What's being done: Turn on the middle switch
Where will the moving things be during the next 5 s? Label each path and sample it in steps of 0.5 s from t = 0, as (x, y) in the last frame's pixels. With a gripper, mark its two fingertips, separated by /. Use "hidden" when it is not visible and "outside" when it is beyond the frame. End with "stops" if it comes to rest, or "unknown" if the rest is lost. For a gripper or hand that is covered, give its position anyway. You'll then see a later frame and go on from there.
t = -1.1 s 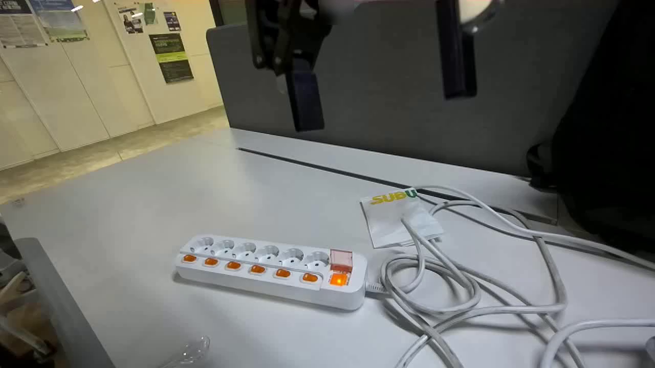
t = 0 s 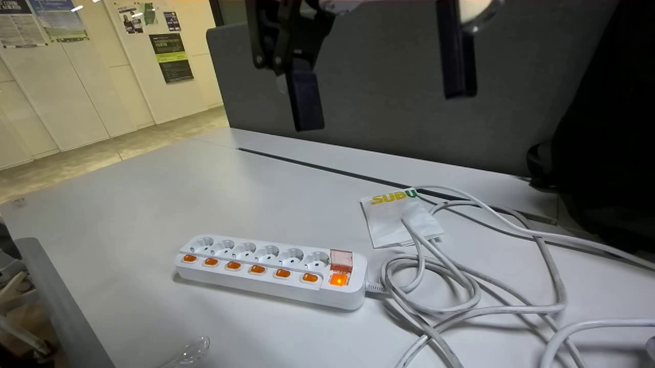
black robot gripper: (310, 128)/(460, 96) (306, 133)/(449, 102) (283, 166)/(382, 146) (258, 201)/(311, 193) (236, 233)/(249, 235) (235, 241)/(243, 240) (259, 224)/(264, 221) (249, 245)/(254, 241) (241, 265)/(246, 261) (241, 270)/(246, 266) (244, 272)/(249, 268)

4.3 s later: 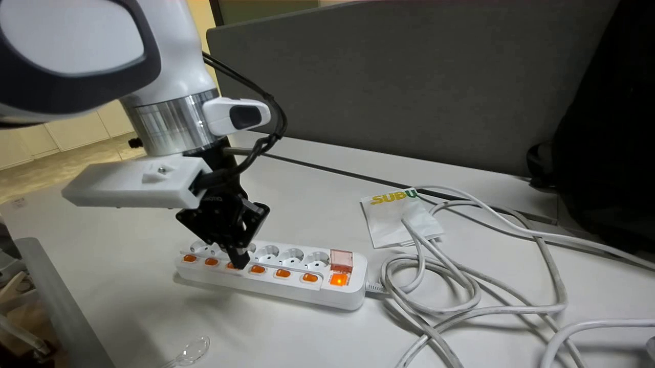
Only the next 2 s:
black robot gripper: (239, 269)/(245, 265) (243, 271)/(248, 267) (246, 273)/(251, 269) (249, 274)/(254, 270) (252, 275)/(258, 271)

